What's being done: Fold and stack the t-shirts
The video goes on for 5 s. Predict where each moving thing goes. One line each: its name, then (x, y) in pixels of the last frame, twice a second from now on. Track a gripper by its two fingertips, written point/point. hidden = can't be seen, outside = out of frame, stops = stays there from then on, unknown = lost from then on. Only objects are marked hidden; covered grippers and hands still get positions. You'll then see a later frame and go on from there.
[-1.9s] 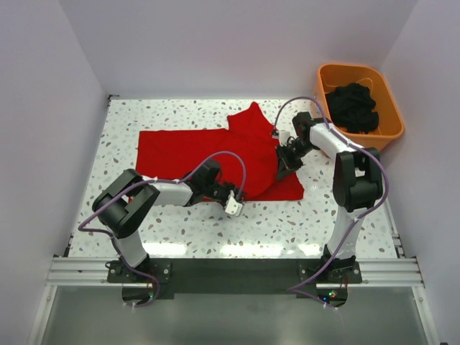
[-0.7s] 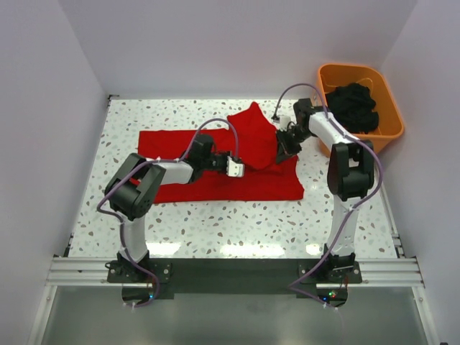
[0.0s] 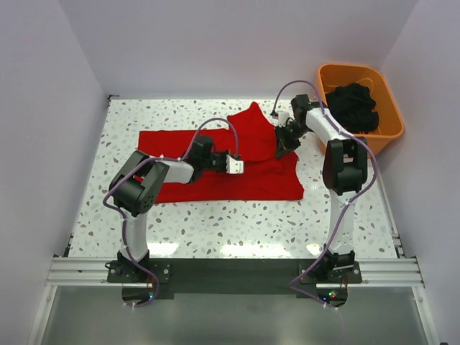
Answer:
red t-shirt: (220, 161) (220, 161) (220, 161) (220, 161) (218, 165) (216, 169) stops
robot's left gripper: (239, 161)/(239, 161) (237, 159)/(237, 159) (221, 137)/(225, 145) (154, 169)/(159, 174) (142, 193)/(147, 196) (137, 182)/(145, 187) (134, 124)/(145, 129) (137, 133)/(149, 137) (137, 136)/(149, 140) stops
robot's right gripper: (277, 158)/(277, 158) (274, 157)/(275, 157) (279, 152)/(287, 148) (285, 181)/(290, 177) (293, 192)/(297, 188) (284, 179)/(290, 173) (273, 130)/(282, 126) (260, 120)/(272, 116) (257, 124)/(267, 122) (268, 133)/(274, 132) (260, 135)/(266, 133)

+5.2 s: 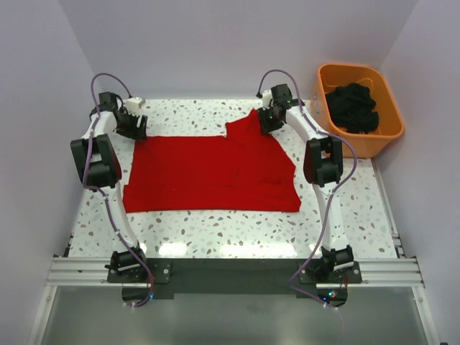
red t-shirt: (216, 170) (216, 170) (216, 170) (216, 170) (216, 170) (216, 170) (215, 170) (213, 172) (211, 177) (211, 182) (211, 184)
robot's left gripper: (134, 135)/(147, 139) (135, 131)/(146, 135) (140, 134)/(143, 136) (144, 135)/(144, 135) (139, 132)/(139, 132) (139, 132)/(139, 132) (136, 132)/(136, 132) (130, 133)/(130, 133) (129, 142)/(129, 142) (128, 154)/(128, 154) (128, 170)/(128, 170)
robot's right gripper: (262, 133)/(267, 132) (266, 130)/(266, 130) (266, 130)/(266, 130) (268, 131)/(268, 131) (267, 127)/(267, 127) (266, 126)/(266, 126) (272, 124)/(272, 124) (273, 128)/(273, 128) (278, 136)/(278, 136) (279, 153)/(279, 153) (275, 169)/(275, 169)

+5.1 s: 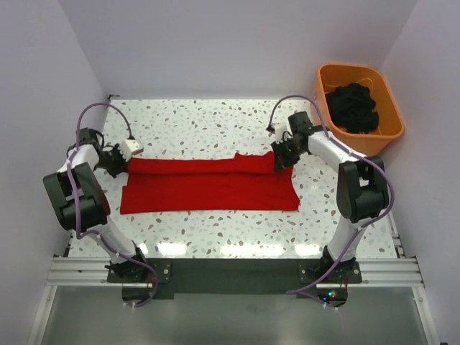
robot's left gripper: (128, 169)/(128, 169) (126, 162)/(126, 162) (125, 167)/(125, 167) (122, 154)/(122, 154) (123, 164)/(123, 164) (126, 175)/(126, 175) (125, 172)/(125, 172) (125, 178)/(125, 179) (157, 145)/(162, 153) (219, 148)/(225, 154) (231, 154)/(237, 159)
robot's right gripper: (275, 171)/(275, 171) (275, 162)/(275, 162) (277, 171)/(277, 171) (276, 161)/(276, 161) (278, 174)/(278, 174) (275, 184)/(275, 184) (274, 178)/(274, 178) (277, 182)/(277, 182) (276, 165)/(283, 162) (270, 162)/(277, 160) (269, 163)/(275, 162)

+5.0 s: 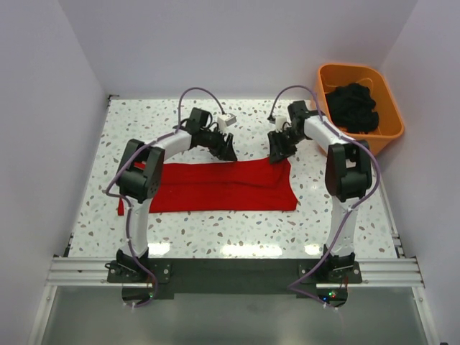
robot's left gripper: (231, 154)/(237, 159) (236, 156)/(240, 160) (236, 164)/(237, 165) (236, 158)/(238, 159) (234, 159)/(237, 161) (234, 167)/(234, 167) (229, 175)/(229, 175) (228, 186)/(228, 186) (228, 198)/(228, 198) (229, 195)/(229, 195) (226, 192)/(226, 192)
robot's right gripper: (269, 163)/(275, 162) (268, 162)/(272, 161) (270, 162)/(270, 162) (270, 164)/(270, 164) (270, 164)/(270, 164) (269, 165)/(269, 165) (269, 173)/(269, 173) (270, 187)/(270, 187) (272, 193)/(272, 193) (271, 185)/(271, 185) (268, 178)/(268, 178)

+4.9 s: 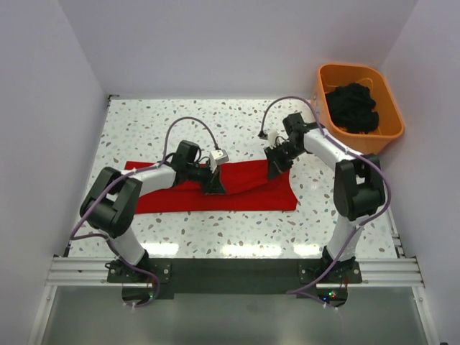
red t-shirt: (208, 187) (208, 187) (208, 187) (208, 187) (208, 187) (209, 184) (210, 183) (208, 179) (205, 170) (202, 162) (218, 178)
robot's left gripper: (226, 192)/(226, 192) (221, 188)/(223, 190) (209, 176)/(211, 178) (220, 186)/(222, 188) (217, 193)/(218, 195) (185, 163)/(189, 167) (171, 163)/(174, 167) (170, 164)/(172, 168) (168, 169)/(170, 174) (190, 196)/(191, 200) (239, 220)/(239, 224)
robot's right gripper: (268, 179)/(268, 179) (266, 176)/(266, 176) (265, 175)/(266, 175) (265, 175)/(266, 175) (265, 176)/(266, 176) (259, 161)/(267, 156) (274, 170)/(276, 168) (276, 185)/(278, 183) (258, 127)/(262, 122) (257, 109)/(266, 101) (272, 114)/(283, 106)

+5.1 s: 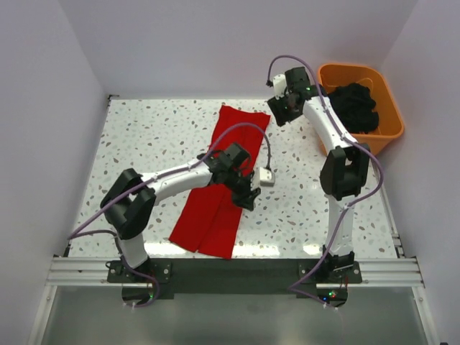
red t-shirt: (222, 183) (222, 183) (223, 180) (226, 176) (229, 173) stops
robot's left gripper: (253, 204)/(253, 209) (228, 140)/(231, 143) (214, 149)/(217, 150) (209, 145)/(213, 146) (211, 147)/(215, 148) (207, 157)/(211, 157) (204, 159)/(209, 159) (194, 160)/(198, 173) (206, 231)/(198, 245) (204, 231)/(196, 243) (206, 233)/(203, 237)
robot's right gripper: (277, 125)/(287, 119) (258, 147)/(262, 145) (253, 154)/(257, 151) (252, 138)/(256, 134) (247, 141)/(250, 139) (251, 159)/(253, 158) (251, 160)/(254, 158) (260, 168)/(266, 156) (264, 240)/(257, 225) (259, 242)/(252, 231) (253, 239)/(251, 236)

